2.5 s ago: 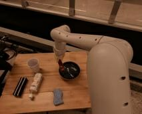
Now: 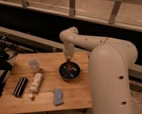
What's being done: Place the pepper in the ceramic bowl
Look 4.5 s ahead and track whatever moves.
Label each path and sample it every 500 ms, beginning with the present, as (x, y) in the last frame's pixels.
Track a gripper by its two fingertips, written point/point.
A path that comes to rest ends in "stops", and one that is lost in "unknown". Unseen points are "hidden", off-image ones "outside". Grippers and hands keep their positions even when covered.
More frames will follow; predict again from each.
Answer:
red pepper: (69, 65) (68, 67) (67, 68) (66, 70) (66, 71) stops
robot's right gripper: (68, 61)/(70, 60) (66, 64)/(67, 63) (66, 64)/(67, 63) (65, 65)/(66, 65) (65, 66)/(66, 66) (65, 67)/(66, 67) (65, 68)/(66, 67) (64, 68)/(66, 68) (60, 69)/(70, 67) (59, 70)/(70, 67)

